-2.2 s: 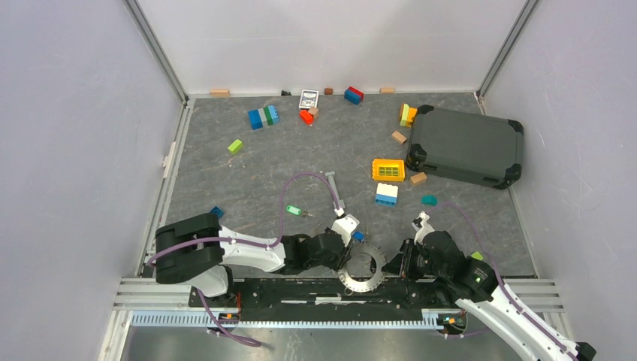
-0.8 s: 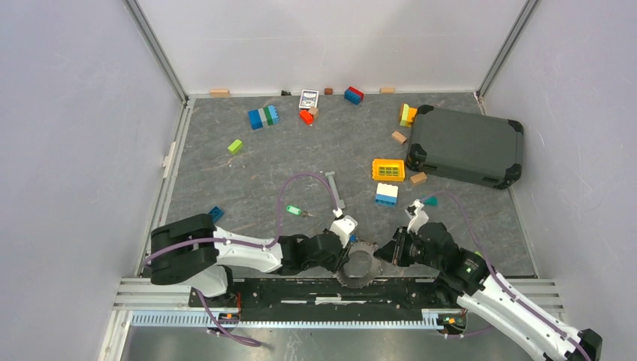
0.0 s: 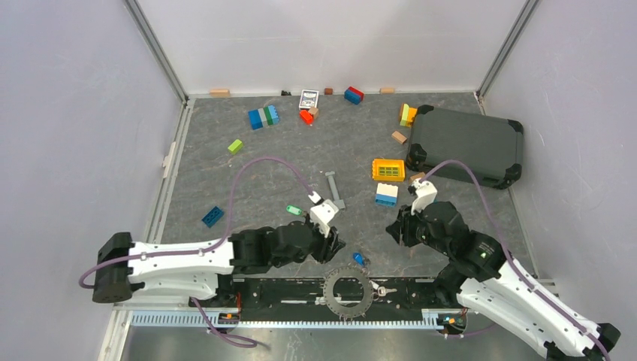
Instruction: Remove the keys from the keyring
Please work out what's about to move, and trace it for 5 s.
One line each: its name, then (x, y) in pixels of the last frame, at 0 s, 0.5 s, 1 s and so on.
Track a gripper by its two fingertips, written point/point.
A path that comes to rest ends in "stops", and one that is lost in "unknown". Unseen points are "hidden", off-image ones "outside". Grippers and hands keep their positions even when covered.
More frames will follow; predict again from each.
large metal keyring: (348, 292) (349, 292) (349, 293) (350, 293) (353, 292) (352, 294) (348, 280) (346, 254) (351, 252) (353, 256) (353, 257)
robot's left gripper: (336, 234)/(344, 242) (330, 265)/(340, 278) (329, 281)/(338, 293) (330, 281)/(340, 293) (335, 279)/(344, 291) (337, 279)/(346, 291) (331, 264)/(344, 279) (337, 252)/(349, 271) (354, 257)/(369, 281) (361, 259)/(374, 279) (365, 264)/(370, 272)
robot's right gripper: (387, 228)/(393, 226) (376, 279)/(384, 277) (369, 279)/(376, 276) (371, 282)/(376, 278) (369, 282)/(373, 280) (371, 289)/(372, 288) (365, 274)/(365, 274) (362, 243)/(362, 243) stops

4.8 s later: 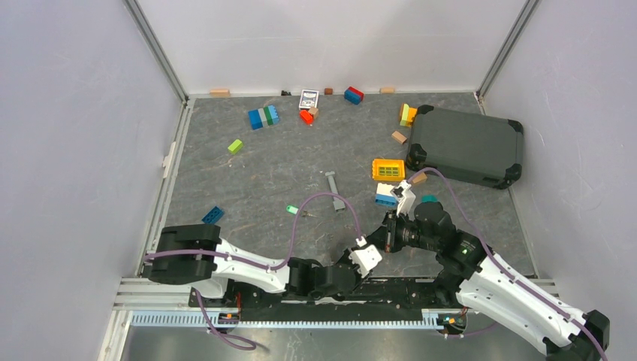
large metal keyring: (353, 257) (353, 257) hidden hidden (329, 223) (331, 218) hidden hidden hidden (321, 213) (324, 214)
robot's left gripper: (365, 264)/(370, 272) (362, 263)/(367, 271) (340, 257)/(344, 267) (331, 253)/(332, 264) (333, 251)/(334, 263) (334, 244)/(336, 256) (330, 227)/(334, 237) (322, 227)/(327, 236) (319, 220)/(324, 229) (325, 220)/(330, 228) (327, 220)/(332, 229)
robot's right gripper: (363, 241)/(363, 241) (364, 227)/(371, 225) (381, 220)/(387, 208) (375, 242)/(376, 223) (370, 250)/(369, 238) (370, 249)/(370, 234) (369, 233)/(372, 218) (363, 230)/(366, 216) (353, 237)/(356, 223) (347, 222)/(355, 208) (343, 222)/(351, 208)

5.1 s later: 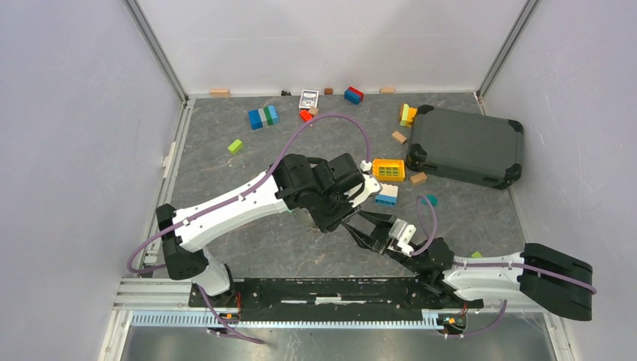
large metal keyring: (324, 214) (325, 214) (327, 214) (327, 213) (328, 214) (332, 218) (338, 223) (350, 243) (337, 250) stops
key with blue tag: hidden hidden hidden hidden hidden hidden (371, 201) (361, 216) hidden hidden hidden
robot's left gripper: (327, 220)/(332, 229) (331, 222)/(336, 231) (332, 222)/(337, 231) (334, 222)/(339, 230) (335, 223)/(340, 231) (337, 226)/(342, 234) (334, 221)/(342, 240) (325, 215)/(329, 236) (340, 220)/(342, 235) (345, 229)/(346, 237) (346, 233)/(346, 233)
robot's right gripper: (341, 222)/(349, 209) (338, 216)/(345, 207) (340, 213)/(347, 205) (344, 212)/(352, 202) (349, 209)/(350, 207) (349, 211)/(349, 211) (346, 212)/(346, 212) (349, 226)/(349, 226) (343, 232)/(343, 232) stops

